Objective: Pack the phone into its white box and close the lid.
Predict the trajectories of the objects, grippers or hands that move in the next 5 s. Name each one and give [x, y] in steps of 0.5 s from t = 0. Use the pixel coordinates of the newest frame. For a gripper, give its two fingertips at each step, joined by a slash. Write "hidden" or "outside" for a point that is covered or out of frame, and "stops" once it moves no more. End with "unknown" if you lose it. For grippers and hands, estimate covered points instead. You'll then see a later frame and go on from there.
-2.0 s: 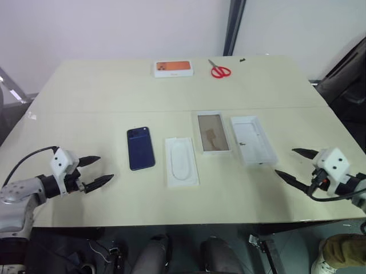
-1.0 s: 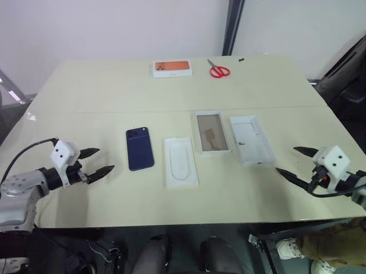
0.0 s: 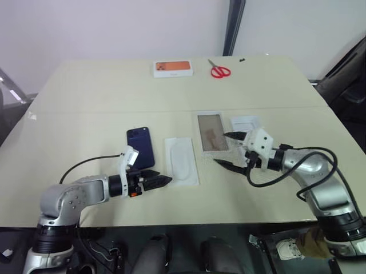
white insert tray: [181, 162] [181, 162] [183, 150] [181, 136] [178, 129] [180, 123] [186, 139] [194, 153] stops
white box base with brown interior: [213, 133] [213, 133] [213, 133] [213, 133] [212, 137] [195, 152] stops
left gripper: [160, 173]/[172, 179] [173, 172]/[176, 172] [173, 164]/[175, 164] [170, 151]/[172, 150] [168, 144]/[170, 144] [170, 139]/[172, 138] [173, 154]/[175, 153] [184, 158]/[186, 157] [154, 147]/[164, 152] [142, 135]/[156, 144] [124, 138]/[134, 143]
right gripper: [223, 134]/[213, 159] [214, 139]/[208, 165] [215, 139]/[208, 164] [215, 139]/[208, 162] [210, 153]/[206, 161] [193, 171]/[190, 175] [216, 157]/[214, 174] [224, 149]/[220, 165] [199, 140]/[198, 142] [189, 157]/[189, 158] [171, 137]/[170, 138]

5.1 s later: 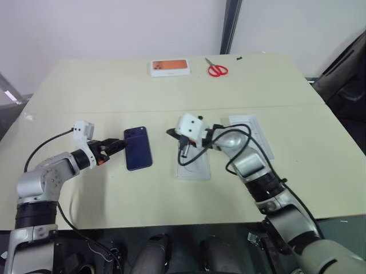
dark blue phone: [140, 148] [141, 148] [145, 147] [146, 144] [146, 144] [146, 143] [148, 140] [150, 138] [156, 134] [168, 132] [170, 142]
white insert tray: [194, 153] [194, 153] [194, 153] [194, 153] [194, 153] [194, 153] [194, 153] [194, 153] [188, 152] [174, 148] [175, 149]
white box base with brown interior: [195, 154] [195, 154] [195, 154] [195, 154] [195, 154] [195, 154] [195, 154] [194, 154] [188, 153] [174, 149] [175, 150]
left gripper: [121, 140]/[129, 143] [128, 146]/[131, 145] [138, 148]/[141, 145] [146, 146]/[149, 144] [146, 147]/[149, 145] [145, 147]/[148, 145] [148, 145]/[150, 144] [149, 142]/[152, 140] [155, 139]/[158, 137] [167, 138]/[170, 135] [164, 147]/[168, 143]
right gripper: [166, 131]/[166, 132] [156, 146]/[156, 147] [155, 148]/[155, 150] [156, 150]/[156, 151] [164, 153]/[164, 160] [173, 157]/[172, 169] [183, 167]/[183, 179] [189, 175]/[189, 179] [185, 174]/[185, 177] [174, 164]/[173, 172] [196, 153]/[193, 172]

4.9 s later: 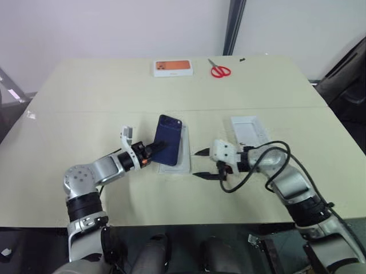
dark blue phone: [168, 140] [177, 146] [175, 149] [175, 149] [205, 150] [215, 151] [222, 152] stops
white insert tray: [175, 149] [175, 149] [175, 149] [175, 149] [205, 151] [215, 152] [222, 152] stops
white box base with brown interior: [175, 150] [175, 150] [175, 150] [175, 150] [205, 151] [216, 152] [222, 153] stops
white box lid with blue phone picture: [253, 140] [253, 140] [253, 140] [253, 140] [257, 142] [260, 141] [260, 139] [260, 139] [258, 137] [249, 125] [240, 113]
left gripper: [163, 147]/[166, 144] [168, 147]/[173, 138] [162, 143]/[168, 139] [154, 148]/[156, 147] [189, 151]/[190, 151] [199, 152]/[201, 152] [201, 148]/[202, 149] [180, 132]/[192, 148] [175, 133]/[182, 158] [173, 133]/[182, 157] [172, 132]/[181, 155]
right gripper: [194, 154]/[192, 174] [201, 146]/[197, 164] [201, 141]/[197, 159] [194, 143]/[194, 144] [218, 141]/[218, 143] [231, 143]/[230, 145] [237, 142]/[236, 147] [256, 131]/[241, 148] [253, 132]/[242, 153] [243, 128]/[236, 140] [233, 124]/[230, 127]

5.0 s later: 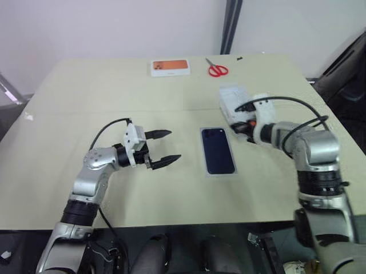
white box lid with blue phone picture: [240, 113] [188, 107] [184, 138] [190, 139] [200, 142] [207, 145] [211, 147] [216, 148] [221, 149] stops
left gripper: [172, 132]/[181, 155] [161, 123]/[173, 143] [154, 121]/[168, 135] [184, 147]/[185, 148] [188, 143]/[189, 145] [190, 141]/[191, 142] [191, 140]/[192, 141] [196, 143]/[198, 144] [202, 146]/[204, 147] [203, 148]/[204, 149] [204, 150]/[205, 151]
right gripper: [233, 124]/[230, 127] [189, 120]/[185, 119] [186, 150]/[182, 149] [190, 147]/[186, 146] [211, 137]/[203, 141] [235, 128]/[222, 138] [242, 126]/[232, 136] [239, 133]/[233, 138] [235, 139]/[234, 140] [236, 141]/[236, 142] [237, 143]/[237, 145]

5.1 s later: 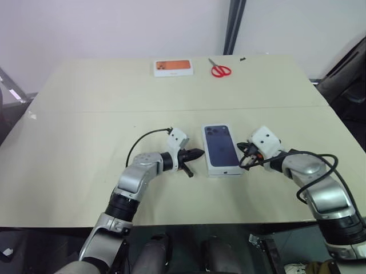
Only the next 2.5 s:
left gripper: [204, 151]/[205, 152] [203, 151]/[204, 152] [197, 138]/[198, 139] [186, 125]/[191, 131] [169, 127]/[178, 140] [158, 128]/[170, 146]
right gripper: [237, 143]/[237, 145] [238, 144]/[237, 146] [241, 139]/[240, 140] [240, 130]/[234, 137] [241, 130]/[228, 144] [241, 131]/[224, 149]

